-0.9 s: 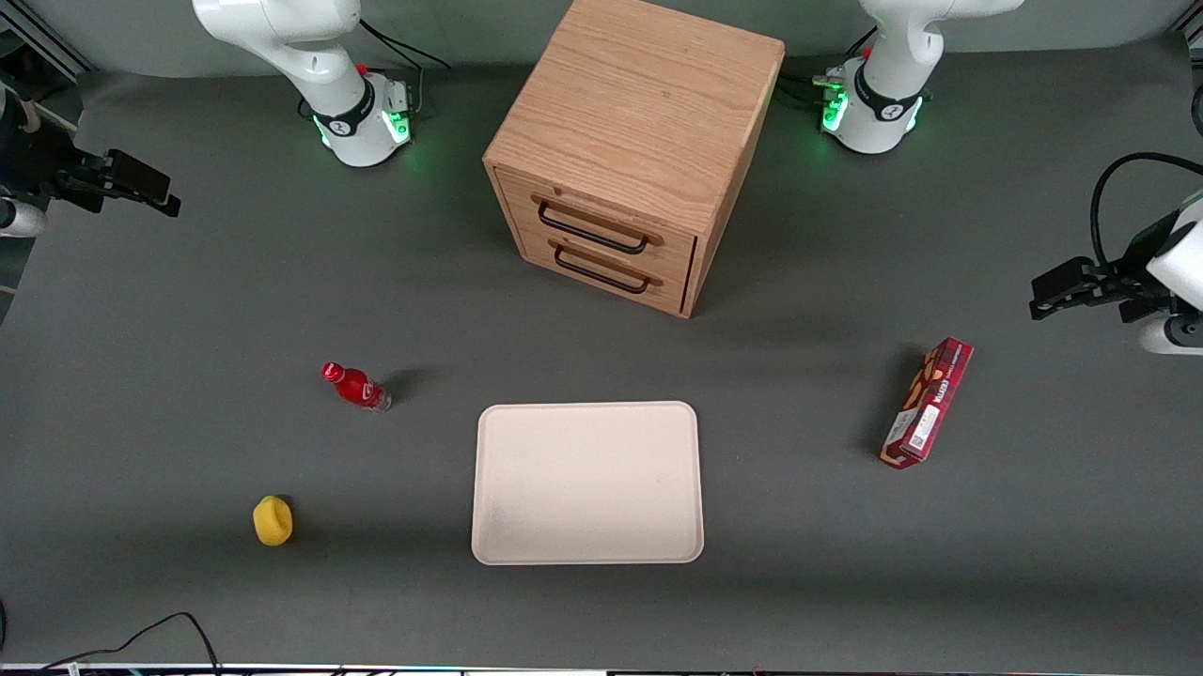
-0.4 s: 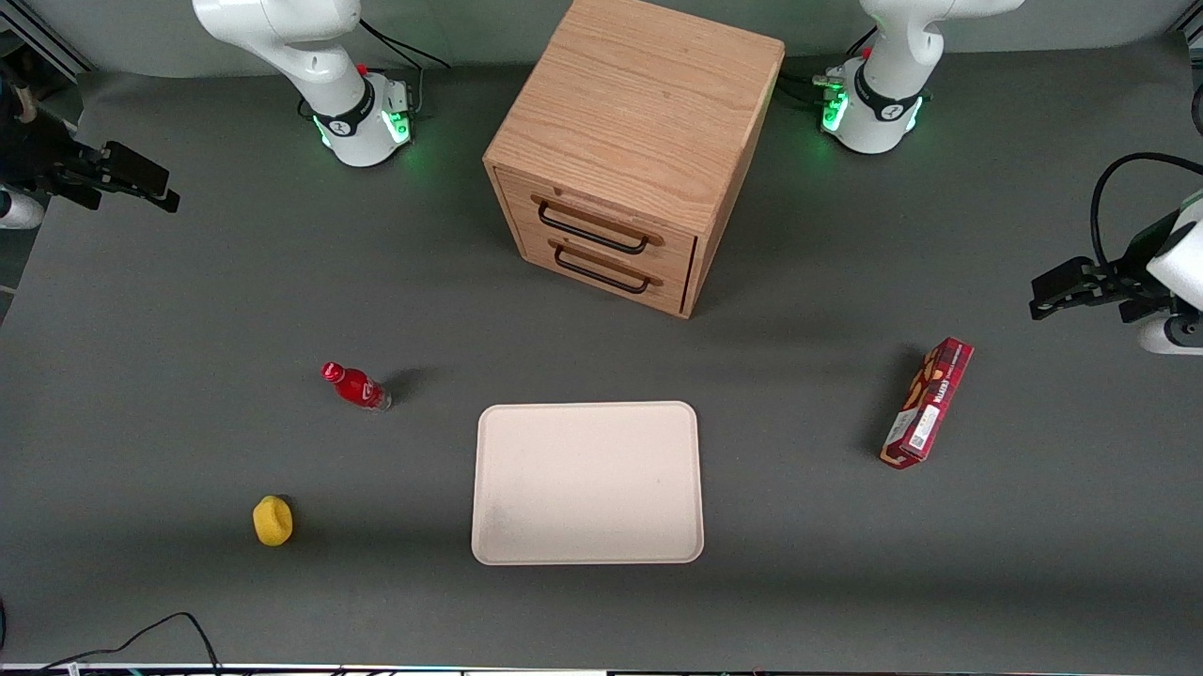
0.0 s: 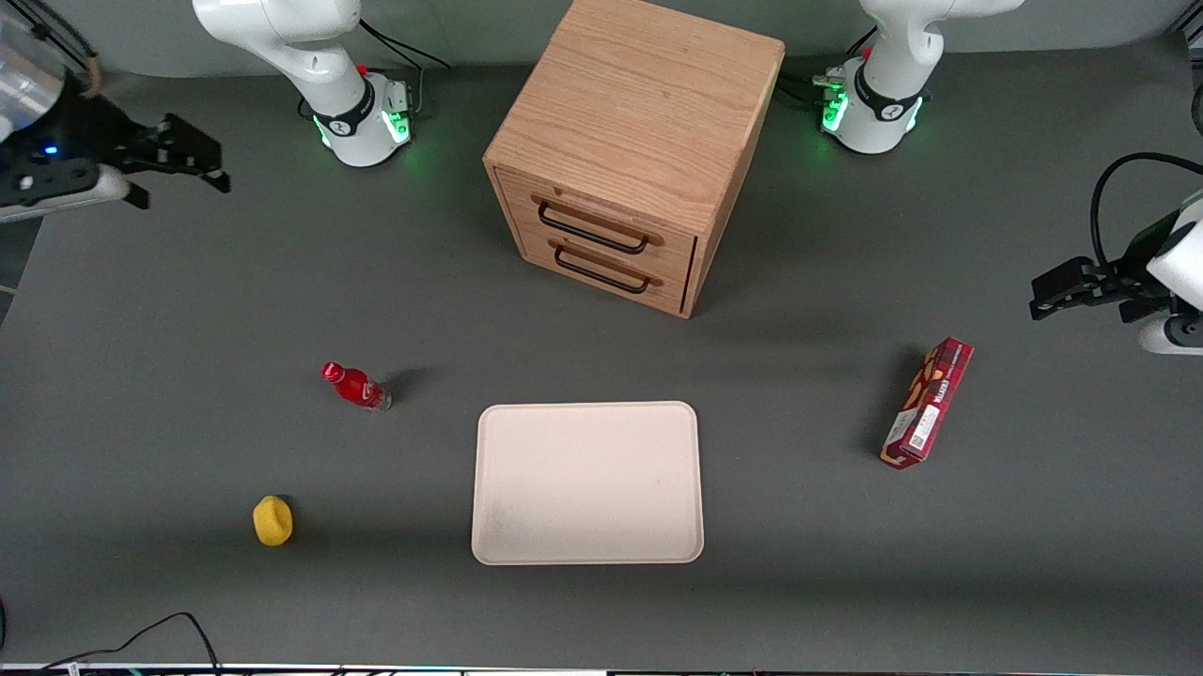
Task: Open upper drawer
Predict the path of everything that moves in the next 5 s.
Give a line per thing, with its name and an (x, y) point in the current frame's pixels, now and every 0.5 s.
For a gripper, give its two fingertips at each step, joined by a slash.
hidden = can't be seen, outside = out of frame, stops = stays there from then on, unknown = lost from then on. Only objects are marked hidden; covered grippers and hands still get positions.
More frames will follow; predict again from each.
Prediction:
wooden upper drawer with black handle: (624, 158) (624, 158) (624, 158) (624, 158) (624, 158) (620, 168) (604, 201) (589, 234) (574, 266) (561, 293) (560, 297)
gripper: (160, 202)/(233, 185) (367, 232)/(408, 174) (517, 265)/(545, 207) (559, 281)/(585, 227) (568, 277)/(593, 225) (570, 287)/(594, 236) (558, 339)/(584, 289) (535, 372)/(563, 322) (510, 403)/(541, 354) (474, 436)/(504, 384) (416, 372)/(461, 307)

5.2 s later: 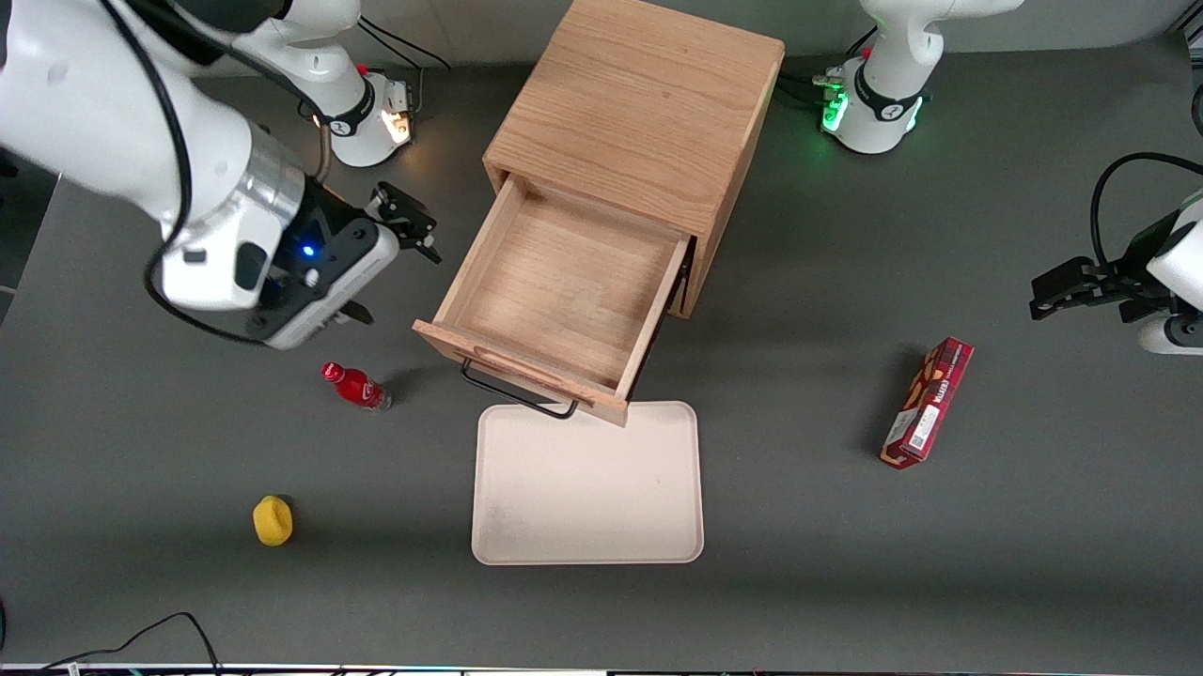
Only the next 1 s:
gripper: (375, 317)/(437, 261) (212, 241)/(289, 236) (159, 214)/(226, 212)

